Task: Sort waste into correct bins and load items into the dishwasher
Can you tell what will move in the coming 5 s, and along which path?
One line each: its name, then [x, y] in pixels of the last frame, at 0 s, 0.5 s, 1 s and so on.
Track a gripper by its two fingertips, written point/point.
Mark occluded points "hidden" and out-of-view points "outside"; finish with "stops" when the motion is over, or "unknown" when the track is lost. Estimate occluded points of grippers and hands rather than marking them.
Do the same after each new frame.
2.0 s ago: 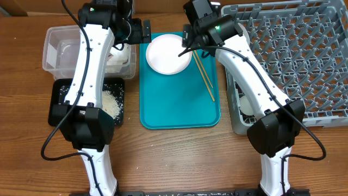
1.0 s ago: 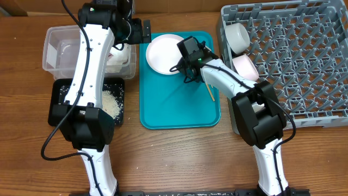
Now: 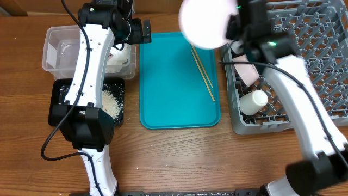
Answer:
pink plate: [208, 21] [241, 26] [274, 30] [271, 30] stops
wooden chopstick: [203, 76] [203, 76] [203, 76] [203, 76] [203, 76] [203, 76] [203, 76] [201, 76] [214, 54] [239, 47] [278, 59]
robot's right gripper: [246, 21]/[246, 21] [306, 16]/[306, 16] [296, 25]/[296, 25] [263, 26]/[293, 28] [196, 36]/[220, 37] [197, 80]/[211, 78] [200, 91]/[213, 89] [205, 93]/[207, 92] [205, 83]/[205, 83] [253, 70]/[253, 70] [279, 80]/[279, 80]

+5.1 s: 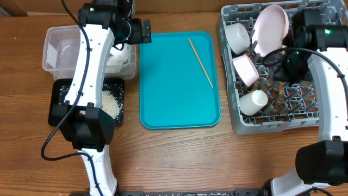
wooden chopstick: [283, 60] [268, 83] [261, 85] [261, 85] hidden hidden hidden hidden [261, 85] stops
wooden chopstick: [201, 63] [201, 63] [201, 63] [201, 63] [200, 64] [199, 68] [212, 75] [239, 79] [266, 83] [268, 85] [268, 85]
robot's right gripper: [281, 81]/[281, 81] [275, 85]/[290, 86] [243, 59]/[263, 63] [199, 68]/[214, 65] [202, 80]/[209, 78] [206, 82]/[206, 82] [209, 75]/[209, 75] [269, 74]/[269, 74] [271, 92]/[278, 93] [269, 66]/[297, 70] [284, 40]/[320, 51]

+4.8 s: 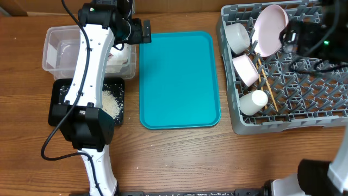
robot's left gripper: [124, 40]/[150, 37] [124, 40]/[150, 37] [124, 40]/[150, 37] [124, 40]/[150, 36] [124, 40]/[150, 36] [124, 40]/[150, 36] [124, 40]/[150, 37] [109, 19]/[140, 19] [88, 91]/[119, 91] [96, 114]/[125, 116] [96, 115]/[125, 116]
robot's right gripper: [281, 37]/[316, 47] [290, 40]/[327, 51] [290, 51]/[326, 59] [252, 103]/[279, 100] [246, 112]/[271, 110] stops

